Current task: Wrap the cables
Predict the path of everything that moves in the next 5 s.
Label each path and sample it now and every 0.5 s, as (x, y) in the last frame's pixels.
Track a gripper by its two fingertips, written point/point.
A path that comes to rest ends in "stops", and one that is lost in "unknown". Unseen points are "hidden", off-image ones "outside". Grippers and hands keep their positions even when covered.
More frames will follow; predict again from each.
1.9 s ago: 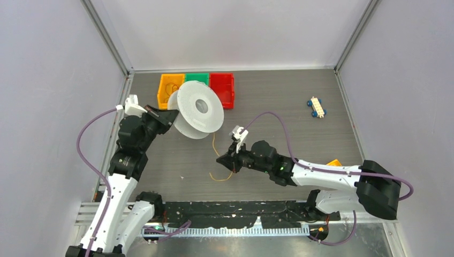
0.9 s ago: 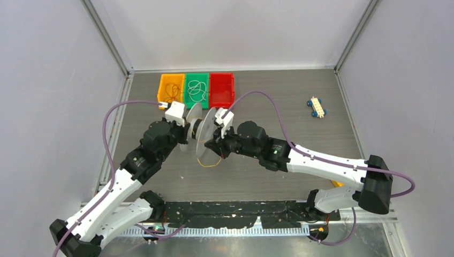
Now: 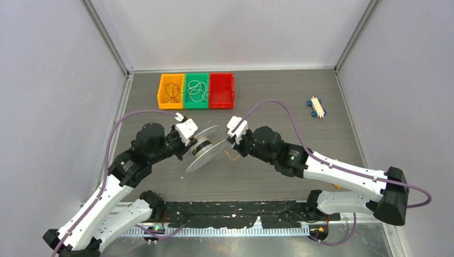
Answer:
white plastic spool: (204, 148) (205, 150) (208, 153) (208, 153) (210, 154) (212, 159) (214, 162) (216, 165) (216, 164) (217, 163) (219, 159)
robot's left gripper: (196, 140)/(197, 140) (196, 141)/(196, 142) (197, 143)/(197, 144) (197, 143)/(198, 144) (198, 145)/(198, 146) (201, 148)/(202, 148) (202, 147)/(203, 148) (204, 149)/(204, 150) (204, 147)/(205, 148) (205, 147)/(205, 148) (204, 142)/(205, 143)
robot's right gripper: (229, 138)/(229, 137) (235, 143)/(235, 142) (234, 149)/(236, 147) (237, 147)/(240, 143) (255, 135)/(259, 132) (253, 150)/(260, 137) (253, 158)/(256, 146) (252, 157)/(255, 146) (248, 163)/(249, 154) (247, 159)/(247, 155) (241, 158)/(242, 158)

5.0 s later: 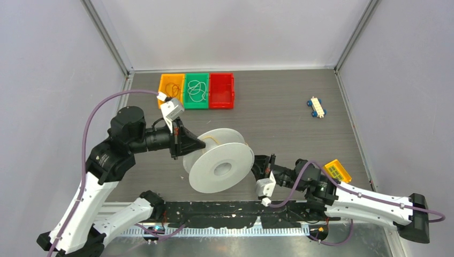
white plastic spool: (219, 160) (223, 147) (223, 130) (226, 133) (216, 162) (217, 163) (218, 162) (219, 161) (220, 159) (220, 157) (221, 153)
thin yellow cable: (222, 145) (223, 134) (221, 118) (223, 121) (223, 155) (226, 158) (227, 157) (227, 154) (226, 152) (225, 148) (224, 142)
robot's left gripper: (205, 143)/(205, 144) (204, 132)/(204, 133) (198, 119)/(199, 119) (202, 121)/(202, 121) (203, 150)/(203, 151) (209, 150)/(209, 151) (209, 148)/(209, 149) (210, 147)/(210, 148) (211, 143)/(211, 144) stops
robot's right gripper: (242, 157)/(242, 157) (237, 150)/(237, 150) (235, 150)/(235, 150) (249, 148)/(250, 147) (257, 158)/(268, 143) (255, 168)/(262, 153) (253, 167)/(258, 155) (249, 163)/(253, 152) (251, 160)/(255, 150) (245, 163)/(247, 155) (247, 155)/(247, 155)

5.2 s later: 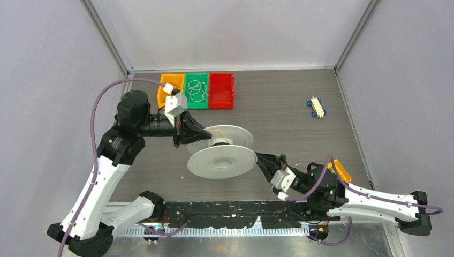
white plastic spool: (221, 151) (223, 143) (222, 136) (222, 130) (221, 124) (220, 118) (219, 115) (217, 113) (215, 112) stops
thin yellow cable: (223, 140) (221, 130) (220, 124) (220, 120) (219, 119) hidden hidden hidden hidden hidden hidden
robot's left gripper: (212, 134)/(212, 135) (212, 121)/(212, 121) (208, 111)/(208, 112) (204, 106)/(205, 107) (200, 103)/(200, 103) (196, 101)/(196, 101) (195, 98)/(195, 98) (193, 100)/(193, 100) (191, 102)/(191, 102) stops
robot's right gripper: (248, 153)/(248, 153) (244, 146)/(244, 146) (245, 137)/(245, 137) (237, 142)/(237, 142) (239, 128)/(239, 128) (244, 123)/(244, 123) (243, 121)/(243, 121) (235, 126)/(235, 126) (227, 128)/(227, 128) (223, 129)/(223, 129) (223, 129)/(223, 131)

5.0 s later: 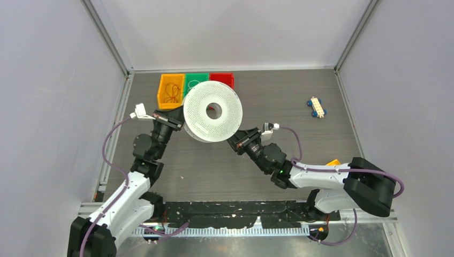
white plastic spool: (213, 111) (211, 112) (214, 117) (218, 124) (223, 130) (227, 128) (232, 125) (237, 125) (238, 132) (243, 135) (252, 135)
robot's left gripper: (188, 103)/(188, 103) (186, 104)/(187, 104) (189, 106)/(189, 106) (198, 111)/(198, 111) (204, 114)/(204, 114) (206, 116)/(207, 116) (206, 118)/(207, 119) (194, 124)/(198, 125) (179, 123)/(188, 123) (176, 127)/(188, 128) (171, 121)/(190, 127)
robot's right gripper: (223, 129)/(223, 131) (232, 133)/(232, 134) (254, 135)/(256, 137) (252, 137)/(260, 136) (246, 131)/(257, 128) (241, 130)/(242, 128) (246, 122)/(246, 122) (255, 116)/(255, 116) (249, 125)/(249, 126) (251, 122)/(254, 127) (264, 117)/(273, 126)

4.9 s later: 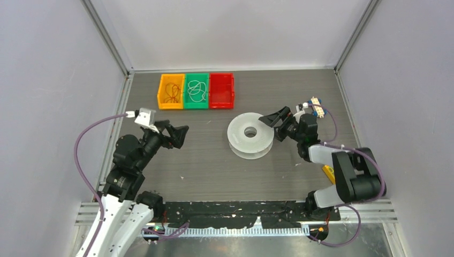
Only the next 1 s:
robot's left gripper: (171, 121)/(188, 126) (173, 123)/(192, 131) (184, 127)/(200, 141)
robot's right gripper: (260, 118)/(267, 128) (270, 119)/(283, 128) (266, 119)/(286, 118)

